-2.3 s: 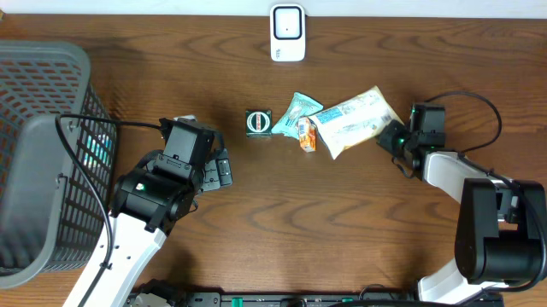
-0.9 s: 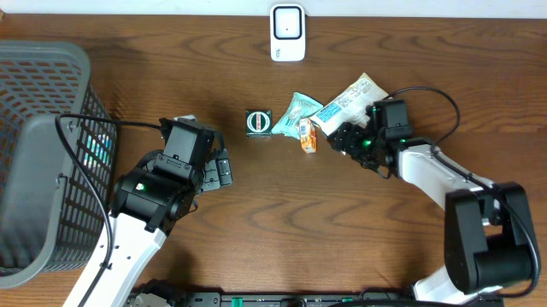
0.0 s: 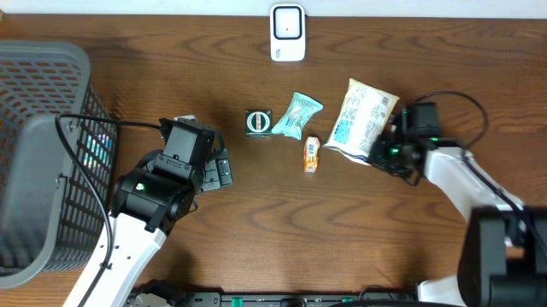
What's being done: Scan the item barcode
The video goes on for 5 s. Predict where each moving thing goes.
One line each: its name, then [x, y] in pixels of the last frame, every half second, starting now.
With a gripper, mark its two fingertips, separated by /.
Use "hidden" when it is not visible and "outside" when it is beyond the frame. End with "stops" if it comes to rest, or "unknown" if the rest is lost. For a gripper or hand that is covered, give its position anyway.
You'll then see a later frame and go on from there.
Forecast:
large yellow and white snack bag: [362, 122] [362, 122] [362, 122] [362, 121] [371, 126] [380, 134] [383, 136] stops
robot's right gripper: [373, 157]/[373, 157] [401, 145]/[413, 151] [371, 146]/[393, 155] [356, 143]/[370, 149] [369, 156]/[369, 156] [405, 161]/[405, 161] [408, 152]/[408, 152] [373, 133]/[374, 133] [359, 149]/[359, 149] [363, 144]/[373, 145] [404, 124]/[436, 135]

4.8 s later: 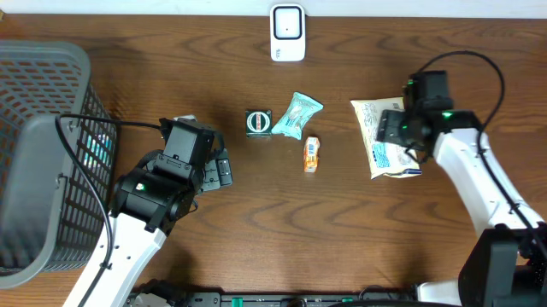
large yellow and white snack bag: [386, 138] [386, 138] [369, 132] [351, 125] [341, 121] [342, 121] [343, 121] [340, 121] [329, 120] [326, 120] [323, 121]
teal packet: [297, 115] [297, 115] [297, 115] [297, 115] [297, 115] [297, 115] [297, 115] [295, 115] [289, 115] [287, 116] [285, 115]
small orange pack: [311, 154] [311, 154] [302, 156] [292, 158] [286, 159] stops
robot's right gripper: [382, 128]/[413, 135] [411, 122]/[443, 134] [398, 137]/[409, 141] [358, 134]/[369, 137] [360, 134]/[374, 137] [392, 131]/[409, 137] [395, 124]/[399, 126] [375, 113]/[375, 113] [348, 103]/[348, 103] [353, 118]/[358, 121] [346, 122]/[358, 127]

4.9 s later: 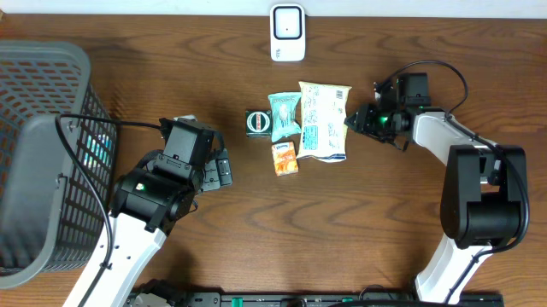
large yellow and white snack bag: [323, 121] [323, 121] [323, 121] [320, 120] [321, 123] [326, 136] [326, 136] [324, 137] [322, 137] [318, 139] [320, 119]
robot's right gripper: [347, 121]/[358, 126] [347, 120]/[358, 127] [328, 124]/[345, 133] [325, 132]/[325, 132] [330, 128]/[330, 128] [323, 116]/[324, 115] [327, 129]/[361, 128] [339, 132]/[364, 138] [321, 139]/[328, 141] [322, 142]/[322, 142] [320, 124]/[320, 124]

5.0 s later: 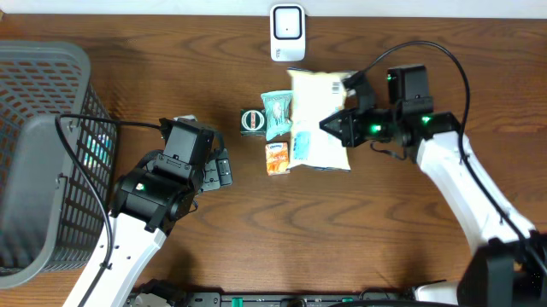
large yellow and white snack bag: [320, 119] [308, 124] [296, 128] [284, 133] [284, 133] [284, 133] [284, 133] [285, 133] [286, 133] [294, 133] [315, 133]
robot's right gripper: [320, 124]/[320, 124] [289, 140]/[289, 140] [289, 140]/[289, 140] [290, 139]/[290, 139] [290, 139]/[290, 139] [290, 139]/[290, 139] [290, 139]/[290, 139] [291, 139]/[291, 139] [291, 139]/[291, 139] [293, 138]/[293, 138] [315, 138]/[315, 138]

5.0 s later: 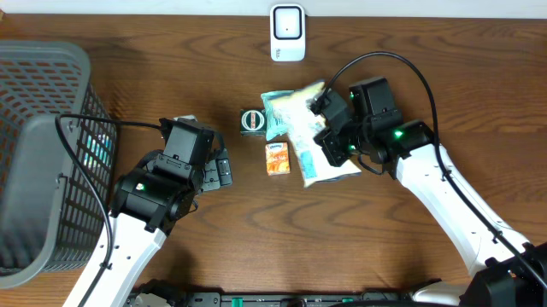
large yellow and white snack bag: [315, 133] [360, 130] [366, 137] [352, 143] [346, 146] [346, 146] [346, 146] [346, 146] [346, 146] [346, 146] [339, 146]
robot's right gripper: [315, 138]/[315, 138] [362, 130]/[362, 130] [378, 140]/[378, 140] [339, 146]/[358, 137] [315, 139]/[354, 122] [348, 127]/[389, 122] [354, 137]/[388, 136] [343, 143]/[371, 142] [348, 140]/[374, 141] [352, 144]/[372, 149] [348, 149]/[358, 153]

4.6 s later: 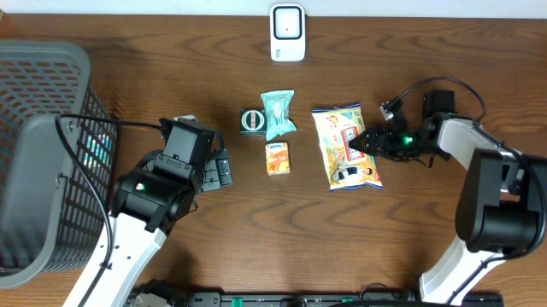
large yellow and white snack bag: [346, 146] [337, 146] [328, 146] [325, 146] [329, 132] [327, 129] [323, 130] [319, 130] [315, 130] [310, 116] [297, 79]
robot's right gripper: [351, 145]/[368, 150] [345, 149]/[356, 153] [338, 148]/[350, 151] [336, 150]/[336, 150] [343, 132]/[343, 132] [343, 132]/[343, 132] [336, 135]/[336, 135] [330, 134]/[330, 134] [328, 134]/[328, 134] [326, 121]/[326, 121] [310, 65]/[310, 65]

